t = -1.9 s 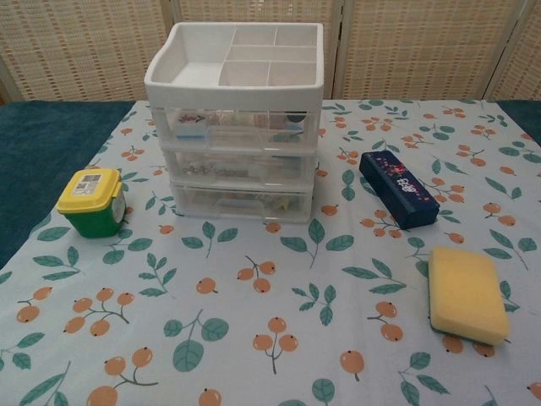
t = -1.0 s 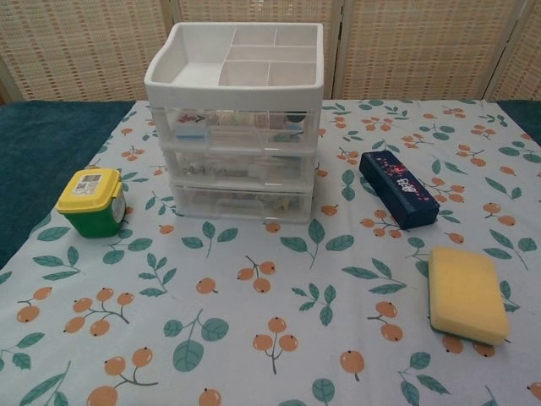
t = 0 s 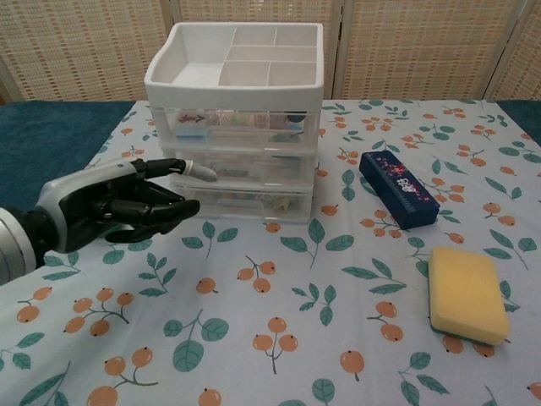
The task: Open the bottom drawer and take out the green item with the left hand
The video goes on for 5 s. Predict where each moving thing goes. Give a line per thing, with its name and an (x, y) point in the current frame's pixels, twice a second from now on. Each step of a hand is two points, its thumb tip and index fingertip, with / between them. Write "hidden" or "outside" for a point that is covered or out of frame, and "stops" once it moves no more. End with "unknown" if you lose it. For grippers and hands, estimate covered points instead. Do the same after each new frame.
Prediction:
clear plastic drawer: (240, 158) (240, 158) (240, 158) (240, 158) (240, 158) (241, 157) (241, 157) (242, 158) (242, 161) (241, 166) (241, 169)
green toy tank: (286, 144) (286, 144) (286, 144) (286, 144) (286, 144) (287, 143) (287, 143) (287, 143) (288, 146) (288, 151) (287, 155)
five-fingered robot hand: (197, 206)/(214, 177) (240, 195)/(244, 178) (245, 186)/(244, 177) (245, 179)/(241, 176) (251, 176)/(244, 175) (256, 172)/(248, 173) (254, 169)/(248, 172) (257, 170)/(249, 172) (255, 173)/(248, 175) (254, 181)/(247, 181) (251, 192)/(247, 185)

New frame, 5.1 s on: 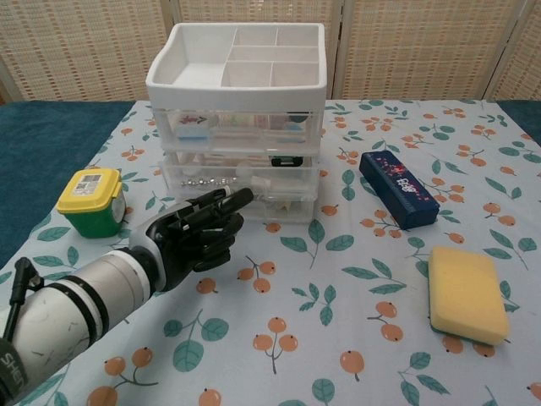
clear plastic drawer: (241, 169) (241, 169) (241, 169) (241, 169) (241, 170) (240, 186) (239, 198) (239, 204) (238, 211) (235, 215) (235, 215)
green toy tank: (287, 155) (287, 155) (287, 155) (287, 155) (287, 155) (286, 169) (286, 180) (286, 186) (287, 191) stops
five-fingered robot hand: (250, 194)/(247, 184) (222, 206)/(222, 180) (201, 200)/(207, 157) (205, 202)/(210, 160) (211, 208)/(205, 171) (208, 216)/(205, 184) (204, 233)/(203, 196) (201, 241)/(201, 203) (199, 250)/(203, 211) (196, 249)/(214, 204) (177, 221)/(206, 173)

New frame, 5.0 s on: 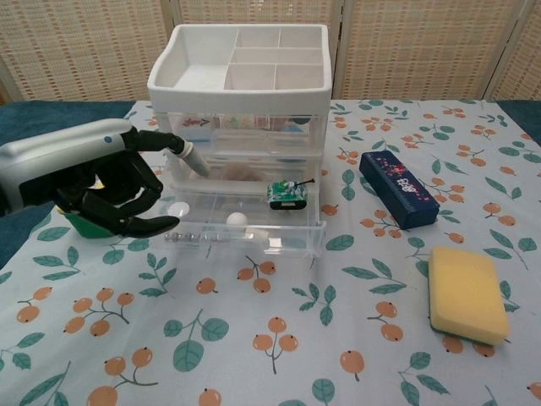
clear plastic drawer: (235, 215) (235, 215) (235, 215) (235, 215) (234, 217) (235, 216) (235, 216) (235, 216) (235, 217) (234, 227) (235, 218)
green toy tank: (287, 195) (287, 195) (287, 195) (287, 195) (287, 196) (288, 195) (288, 195) (288, 195) (287, 197) (275, 209) (257, 202)
five-fingered robot hand: (177, 221)/(206, 173) (203, 199)/(243, 171) (205, 205)/(254, 171) (216, 217)/(264, 178) (223, 216)/(265, 180) (225, 216)/(269, 187) (230, 219)/(274, 198) (233, 214)/(277, 183) (235, 215)/(278, 183) (226, 219)/(264, 199) (216, 219)/(249, 210)

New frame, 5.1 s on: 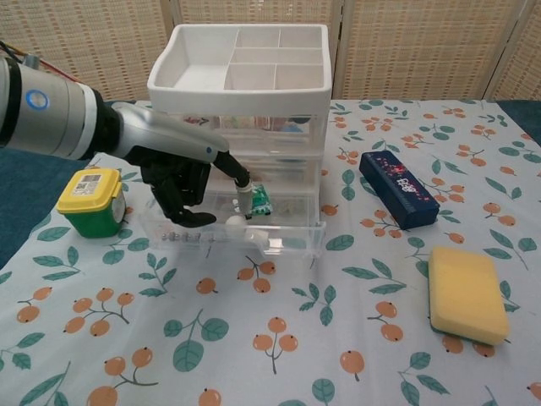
green toy tank: (253, 200) (252, 198) (253, 199) (253, 199) (253, 199) (252, 198) (251, 197) (247, 196) (247, 194) (240, 180) (196, 160)
five-fingered robot hand: (214, 218)/(246, 212) (218, 201)/(252, 192) (227, 182)/(261, 164) (229, 192)/(262, 169) (233, 199)/(266, 176) (235, 203)/(270, 183) (237, 206)/(271, 188) (238, 207)/(262, 189) (237, 206)/(259, 187) (231, 195)/(252, 172) (187, 179)/(208, 152)

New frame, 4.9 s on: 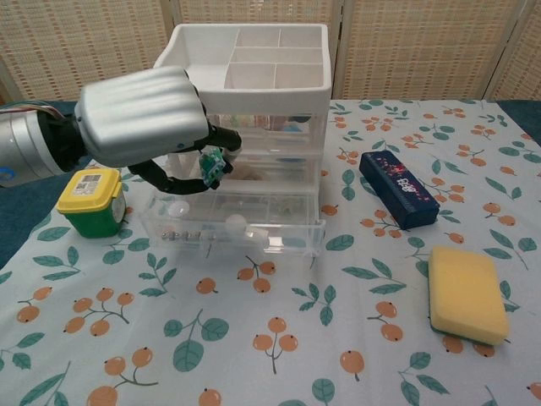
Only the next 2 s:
green toy tank: (216, 167) (117, 134) (83, 194) (83, 234) (79, 299)
five-fingered robot hand: (206, 185)/(228, 159) (112, 154)/(129, 125) (79, 211)/(95, 184) (78, 231)/(104, 199) (70, 217)/(123, 158)

